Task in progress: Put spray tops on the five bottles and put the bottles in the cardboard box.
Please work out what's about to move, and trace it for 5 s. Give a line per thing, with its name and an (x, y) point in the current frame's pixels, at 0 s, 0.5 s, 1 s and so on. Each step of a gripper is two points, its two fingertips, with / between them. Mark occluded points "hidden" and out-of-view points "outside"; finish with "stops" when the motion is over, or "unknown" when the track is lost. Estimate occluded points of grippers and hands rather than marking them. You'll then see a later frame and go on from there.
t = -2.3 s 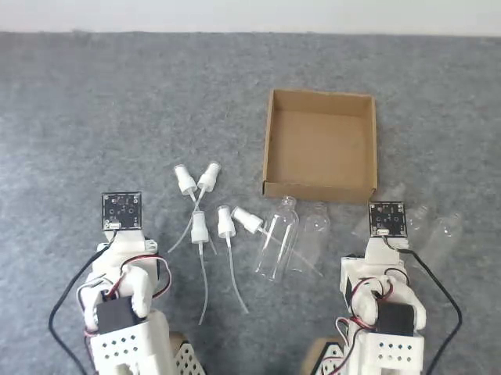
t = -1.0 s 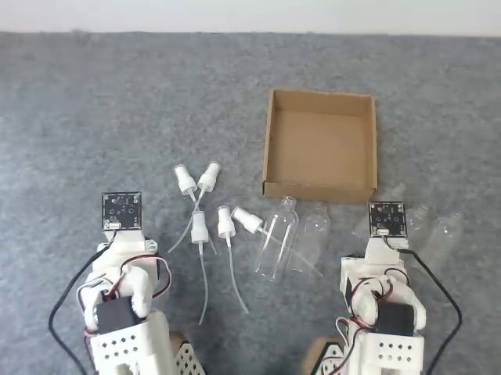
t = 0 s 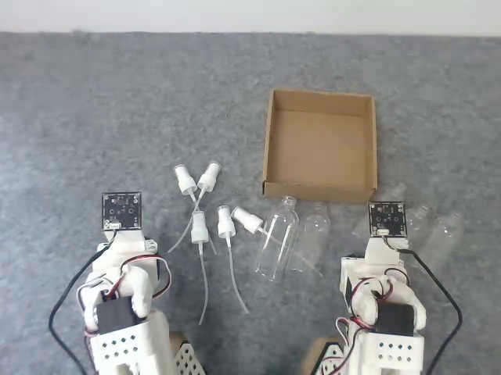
right gripper: (371, 252)/(380, 252) (371, 252)/(380, 252) (371, 252)/(380, 252) (371, 252)/(380, 252) (370, 251)/(380, 252) (378, 248)/(387, 249) (399, 234)/(409, 236) (413, 220)/(423, 222) (413, 223)/(423, 225) (413, 223)/(424, 225) (417, 217)/(430, 219)

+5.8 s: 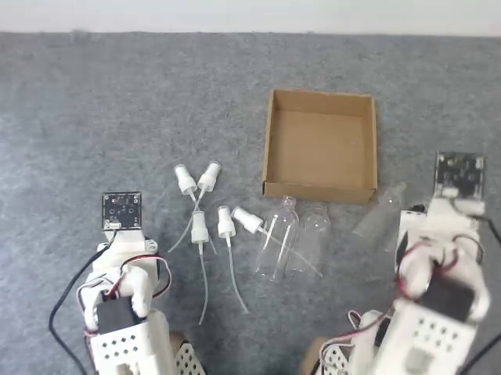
white spray top with tube: (191, 195) (191, 195) (191, 195) (191, 195) (191, 195) (191, 195) (190, 196) (186, 197) (171, 192) (127, 192) (83, 192)
white spray top with tube: (201, 249) (201, 249) (201, 249) (201, 249) (201, 249) (201, 249) (200, 250) (189, 256) (158, 269) stops
clear plastic bottle: hidden hidden (438, 245) (438, 245) (438, 245) hidden hidden (449, 247) stops
left gripper: (128, 245)/(137, 245) (126, 241)/(136, 241) (114, 200)/(130, 203) (122, 174)/(157, 187) (133, 160)/(169, 169) (147, 164)/(181, 168) (164, 173)/(189, 174) (174, 174)/(188, 173) (167, 164)/(181, 164) (128, 166)/(145, 163) (88, 168)/(109, 162)
right gripper: (423, 208)/(438, 210) (418, 220)/(438, 222) (450, 221)/(475, 229) (449, 230)/(475, 240) (438, 232)/(465, 244) (430, 239)/(458, 250) (436, 245)/(462, 250) (445, 252)/(470, 253) stops

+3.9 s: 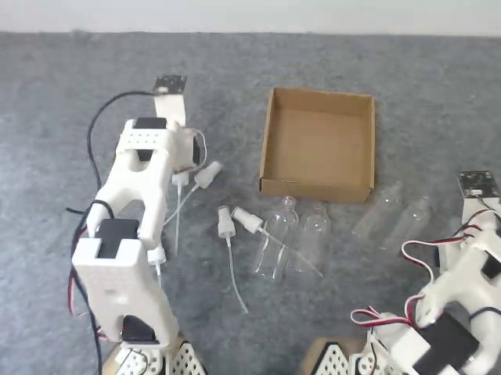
white spray top with tube: (179, 192) (135, 192) (92, 192) (149, 192) (149, 192) (149, 192) hidden hidden hidden (147, 194) (147, 194)
white spray top with tube: (195, 188) (197, 190) (200, 192) (200, 192) (200, 192) (200, 192) (203, 186) (205, 180) (207, 174) (207, 187) (207, 187)
white spray top with tube: (158, 269) (159, 269) (160, 269) (160, 270) (160, 270) (160, 270) hidden hidden hidden (180, 224) (182, 225)
left gripper: (175, 163)/(188, 164) (135, 165)/(152, 163) (96, 168)/(116, 163) (147, 164)/(168, 171) (127, 187)/(151, 197) (144, 231)/(168, 241) (150, 217)/(174, 228) (156, 202)/(180, 214) (162, 187)/(186, 200) (165, 191)/(186, 200) (150, 169)/(173, 176)

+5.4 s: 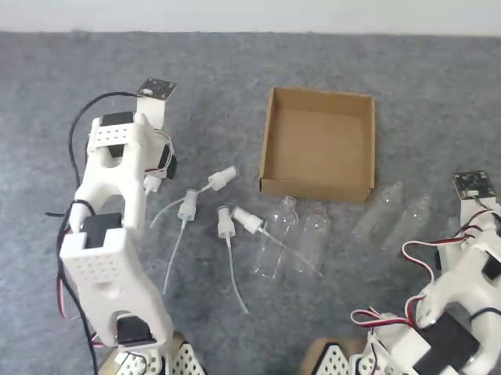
white spray top with tube: (147, 194) (147, 194) hidden hidden hidden (171, 219) (164, 209) (148, 119) (155, 114) (171, 116) (200, 143)
clear plastic bottle: (449, 247) (449, 247) (449, 247) hidden hidden hidden hidden (261, 180) (241, 197) (224, 211) (233, 210)
left gripper: (150, 172)/(171, 178) (152, 169)/(165, 174) (150, 159)/(164, 162) (157, 170)/(171, 173) (164, 181)/(178, 185) (170, 191)/(184, 194) (166, 169)/(180, 172) (136, 88)/(157, 87) (137, 83)/(157, 77) (150, 86)/(169, 76) (183, 115)/(202, 111)
right gripper: (442, 253)/(468, 253) (443, 253)/(468, 253) (443, 252)/(469, 253) (442, 251)/(468, 250) (440, 250)/(467, 247) (438, 248)/(466, 244) (409, 195)/(440, 197) (250, 190)/(279, 173) (225, 206)/(254, 187) (204, 219)/(234, 198) (213, 216)/(243, 196)

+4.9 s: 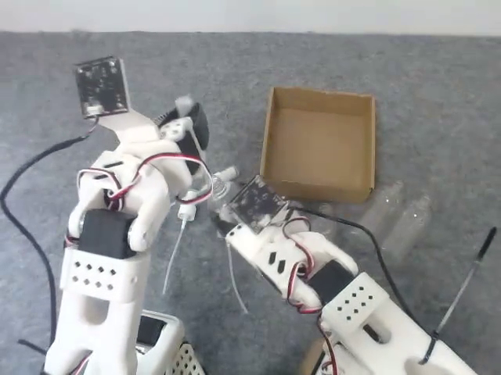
white spray top with tube: (196, 137) (216, 169) (218, 170) (220, 171) (221, 174) (221, 178) (222, 181) (246, 130) (259, 86) (220, 116) (252, 120)
clear plastic bottle: (233, 209) (235, 210) (235, 210) (235, 209) (235, 210) (236, 211) (237, 211) (259, 165) (272, 125) (240, 152) (264, 155)
left gripper: (179, 108)/(197, 102) (203, 145)/(222, 144) (184, 136)/(211, 134) (166, 127)/(200, 124) (175, 132)/(212, 133) (181, 138)/(211, 140) (166, 148)/(210, 153) (169, 155)/(215, 163) (182, 162)/(226, 176) (208, 165)/(252, 199) (208, 163)/(256, 195)
right gripper: (213, 217)/(243, 197) (214, 212)/(245, 194) (214, 210)/(246, 193) (215, 209)/(246, 192) (216, 210)/(247, 192) (216, 210)/(247, 192) (216, 209)/(247, 192) (233, 157)/(271, 142) (241, 114)/(284, 99) (208, 148)/(248, 130) (235, 148)/(279, 133)

